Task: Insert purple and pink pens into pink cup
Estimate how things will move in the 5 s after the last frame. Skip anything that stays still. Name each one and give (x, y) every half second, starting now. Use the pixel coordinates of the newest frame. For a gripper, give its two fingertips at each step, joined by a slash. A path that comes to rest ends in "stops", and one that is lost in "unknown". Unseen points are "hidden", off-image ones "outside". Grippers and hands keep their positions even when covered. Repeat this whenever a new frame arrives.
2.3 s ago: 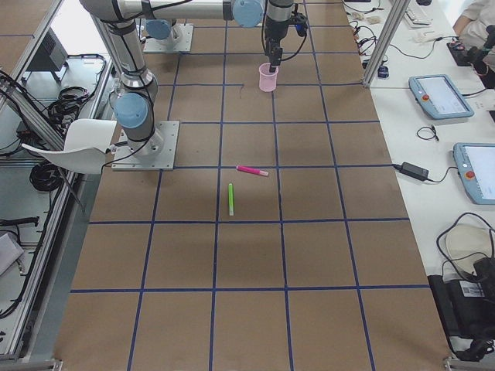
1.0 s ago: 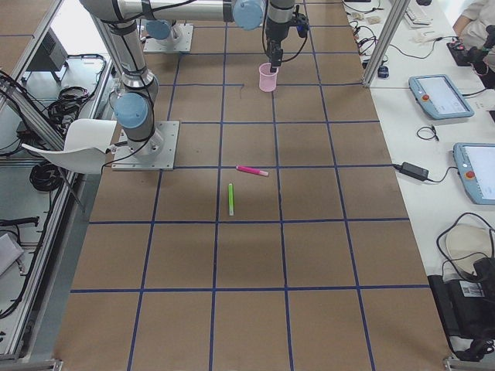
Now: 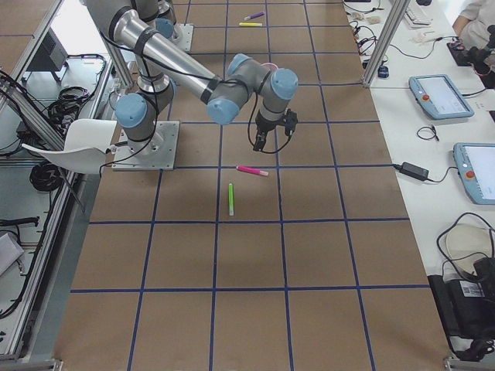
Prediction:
pink pen: (252, 171) (252, 171) (252, 171) (252, 172) (252, 173) (252, 174) (254, 152) (257, 124) hidden hidden hidden
robot's left gripper: outside outside outside outside (258, 1)/(266, 8) (259, 7)/(266, 13) (259, 10)/(265, 15) (260, 12)/(263, 15) (262, 13)/(263, 14) (268, 0)/(270, 2) outside
robot's right gripper: (259, 131)/(255, 150) (246, 161)/(241, 179) (247, 164)/(241, 181) (249, 163)/(243, 178) (247, 167)/(244, 178) (246, 173)/(245, 176) (247, 163)/(246, 167) (249, 125)/(248, 128) (255, 78)/(254, 82) (263, 50)/(261, 53) (267, 45)/(264, 47)

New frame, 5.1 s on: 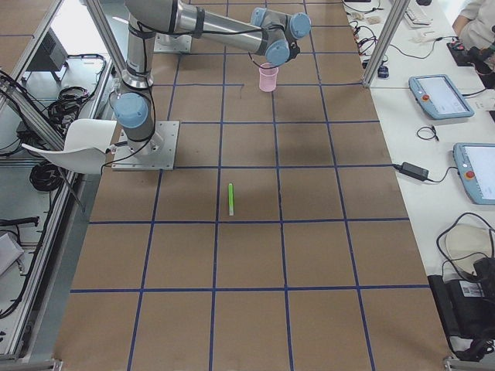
robot's left gripper: outside outside outside outside outside outside outside (304, 7)/(305, 8) (301, 22)/(302, 23) (293, 36)/(294, 38) (286, 47)/(288, 49)
robot's right gripper: (267, 44)/(264, 46) (264, 45)/(262, 47) (265, 50)/(262, 51) (264, 52)/(260, 54) (268, 56)/(260, 61) (277, 59)/(268, 71) (281, 68)/(277, 85) (278, 68)/(281, 82) (278, 57)/(281, 73) (277, 54)/(280, 70) (276, 54)/(278, 70)

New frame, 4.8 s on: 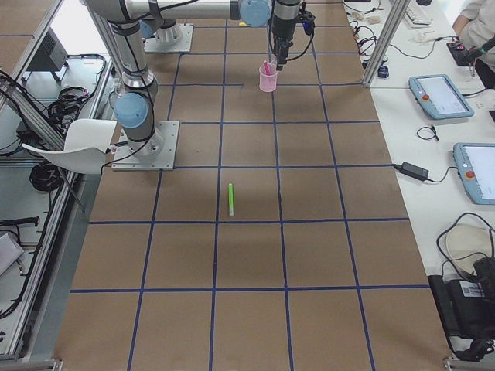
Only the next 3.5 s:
purple pen: (272, 62) (271, 66) (270, 71) (269, 76) stops
robot's left gripper: (289, 43)/(291, 45) (283, 50)/(285, 52) (280, 57)/(282, 59) (279, 57)/(283, 62) (279, 46)/(287, 56) (284, 22)/(288, 33) outside/(281, 5) outside

